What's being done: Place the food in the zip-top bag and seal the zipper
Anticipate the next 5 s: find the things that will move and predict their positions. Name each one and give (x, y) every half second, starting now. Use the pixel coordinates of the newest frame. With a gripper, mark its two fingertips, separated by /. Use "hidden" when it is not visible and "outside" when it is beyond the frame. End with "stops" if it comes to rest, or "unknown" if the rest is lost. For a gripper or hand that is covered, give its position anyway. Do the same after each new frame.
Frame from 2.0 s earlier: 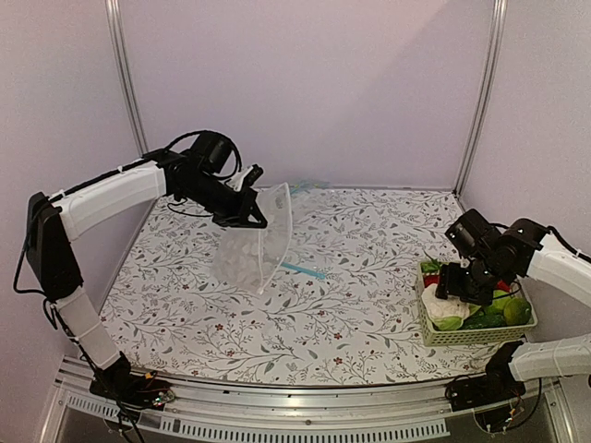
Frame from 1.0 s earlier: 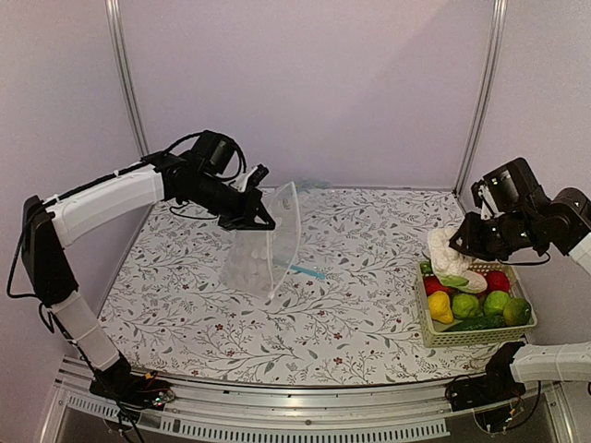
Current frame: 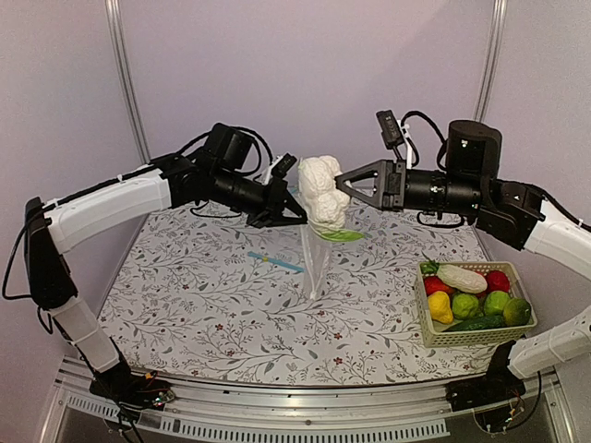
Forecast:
clear zip-top bag: (316, 238) (316, 242) (323, 243) (325, 248) (323, 253) (319, 259) (314, 260) (312, 259) stops
white cauliflower: (324, 197) (310, 213) (328, 220) (340, 234) (337, 241) (330, 252) (294, 277) stops
robot's left gripper: (308, 220)/(308, 220) (311, 223)/(311, 223) (312, 225)/(312, 225) (313, 224)/(313, 224) (314, 224)/(314, 224) (315, 224)/(315, 224) (313, 225)/(313, 225) (305, 231)/(305, 231) (299, 232)/(299, 232) (294, 232)/(294, 232) (292, 231)/(292, 231)
robot's right gripper: (334, 183)/(337, 185) (317, 201)/(320, 202) (339, 208)/(343, 210) (349, 225)/(354, 226) (338, 231)/(345, 231) (328, 233)/(350, 232) (344, 209)/(373, 209) (409, 225)/(442, 228) (449, 251)/(482, 257) (447, 261)/(478, 270) (434, 275)/(463, 284)

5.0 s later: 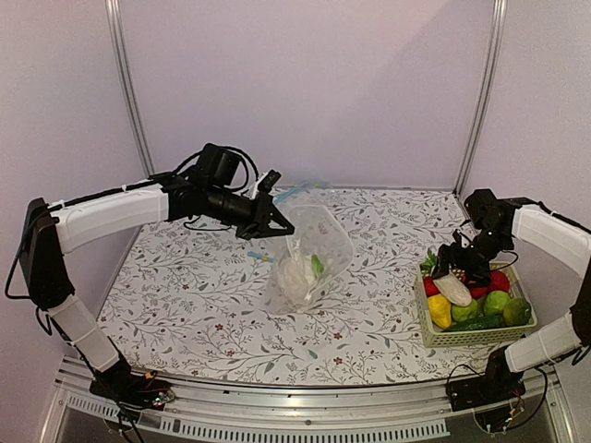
clear zip-top bag: (308, 258) (308, 258) (307, 258) (307, 258) (307, 258) (307, 258) (306, 259) (300, 261) (297, 262) (299, 260) (302, 256)
white radish with green leaves: (449, 283) (447, 282) (445, 281) (444, 269) (443, 245) (361, 241) (330, 245) (314, 245) (310, 250) (313, 267) (314, 268)
robot's right gripper: (433, 277)/(462, 286) (437, 280)/(458, 285) (434, 279)/(456, 285) (432, 282)/(452, 286) (434, 249)/(454, 253) (352, 243)/(372, 245) (317, 248)/(338, 252) (302, 233)/(324, 237) (291, 244)/(318, 248) (293, 232)/(323, 235) (342, 191)/(374, 195)

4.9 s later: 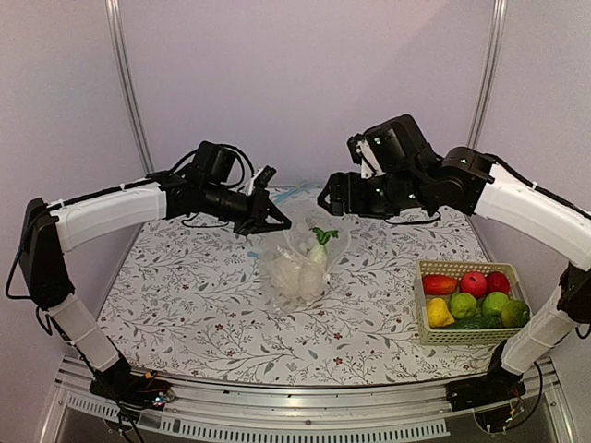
white radish with green leaves: (314, 268) (314, 268) (314, 268) (314, 268) (314, 268) (314, 268) (314, 268) (318, 271) (320, 279) (320, 284) (319, 285)
yellow pear: (440, 313) (440, 313) (440, 313) (440, 313) (439, 314) (441, 296) (448, 279) (417, 238) (328, 231) (320, 238) (299, 269)
robot's left gripper: (289, 225)/(289, 225) (287, 227)/(287, 227) (287, 227)/(287, 227) (287, 227)/(287, 227) (286, 226)/(286, 226) (286, 226)/(286, 226) (286, 226)/(286, 226) (296, 228)/(296, 228) (305, 232)/(305, 232) stops
robot's right gripper: (318, 202)/(350, 205) (407, 241)/(434, 247) (439, 283)/(464, 296) (429, 291)/(450, 303) (431, 301)/(448, 310) (440, 287)/(454, 295) (454, 262)/(467, 270) (423, 225)/(435, 232) (329, 216)/(342, 220) (316, 222)/(329, 223) (308, 223)/(335, 224)

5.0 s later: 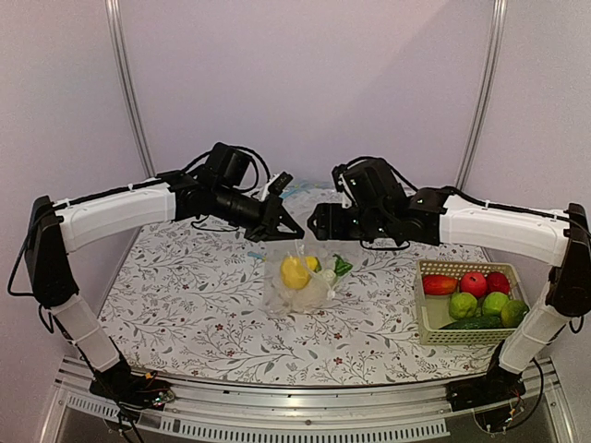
green pear: (463, 305) (463, 305) (463, 305) (463, 305) (461, 305) (459, 304) (451, 294) (450, 293) (449, 293) (448, 293) (452, 287)
green and yellow mango: (515, 314) (515, 314) (515, 314) (515, 314) (515, 314) (514, 313) (506, 302) stops
pale green perforated basket: (473, 304) (473, 304) (473, 304) (473, 304) (473, 304) (472, 302) (464, 293) stops
dark green cucumber: (473, 324) (473, 324) (473, 324) (468, 324) (465, 325) (463, 323) (457, 313) stops
robot's left gripper: (303, 236)/(303, 236) (298, 231)/(298, 231) (299, 230)/(299, 230) (296, 235)/(296, 235) (295, 234)/(295, 234) (293, 230)/(293, 230) stops
robot's right gripper: (309, 223)/(335, 224) (379, 215)/(409, 218) (450, 273)/(485, 290) (468, 297)/(493, 321) (472, 302)/(490, 326) (471, 309)/(482, 324) (467, 300)/(474, 309) (460, 268)/(477, 283) (441, 278)/(470, 294) (437, 281)/(464, 293) (442, 280)/(465, 289)

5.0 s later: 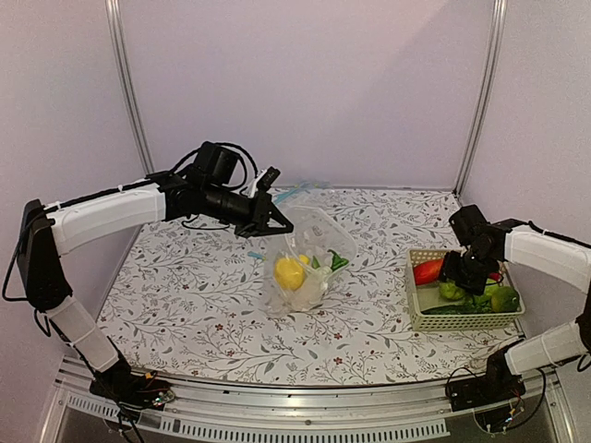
green pear: (452, 287) (444, 235) (364, 232) (332, 239) (322, 246) (315, 251) stops
robot's right gripper: (443, 278)/(466, 287) (436, 227)/(458, 238) (358, 222)/(381, 224) (323, 245)/(346, 242) (304, 240)/(328, 237) (298, 242)/(333, 237) (331, 219)/(368, 216) (408, 228)/(447, 227) (472, 254)/(509, 264) (496, 277)/(523, 292) (492, 285)/(516, 299)

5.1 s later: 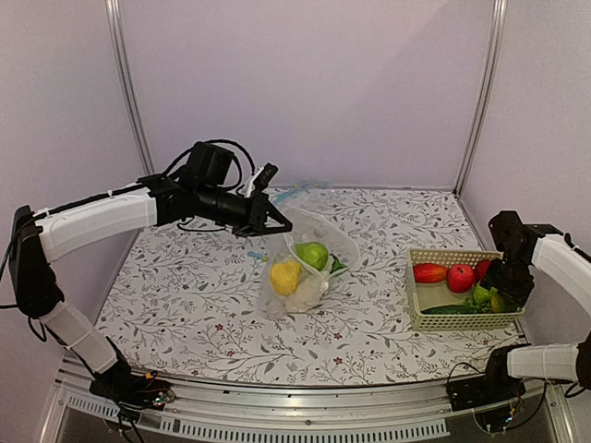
clear zip-top bag: (307, 261) (307, 261) (307, 261) (307, 261) (306, 263) (306, 263) (306, 263) (306, 263) (307, 262) (319, 248) (319, 250)
white cauliflower: (291, 284) (291, 284) (291, 284) (290, 285) (290, 285) (290, 285) (290, 285) (290, 285) (292, 285) (315, 282) (317, 284)
white radish with green leaves: (310, 287) (310, 287) (310, 287) (308, 288) (307, 290) (306, 291) (306, 292) (306, 292) (307, 291) (326, 280) (326, 282)
yellow pear: (284, 276) (284, 276) (283, 276) (281, 277) (281, 277) (280, 278) (280, 279) (280, 279) (281, 278) (299, 271) (298, 272)
green pear: (312, 255) (312, 255) (311, 255) (311, 257) (311, 258) (311, 259) (311, 259) (311, 259) (312, 258) (325, 243) (314, 249)
green and yellow mango: (504, 301) (499, 288) (490, 265) (432, 237) (355, 243) (320, 265) (315, 272) (315, 272) (315, 271) (320, 261) (318, 262)
robot's left gripper: (290, 227)/(290, 227) (290, 227)/(290, 227) (291, 227)/(291, 227) (294, 223)/(294, 223) (296, 224)/(296, 224) (297, 226)/(297, 226) (297, 225)/(297, 225) (297, 225)/(297, 225) (297, 225)/(297, 225) (291, 214)/(291, 214) (290, 206)/(307, 202)
robot's right gripper: (492, 287)/(515, 300) (497, 292)/(513, 301) (497, 252)/(512, 265) (426, 224)/(439, 232) (342, 238)/(355, 237) (307, 259)/(327, 255) (316, 245)/(344, 236) (344, 254)/(366, 248) (352, 262)/(360, 260) (350, 230)/(350, 230) (342, 236)/(342, 236)

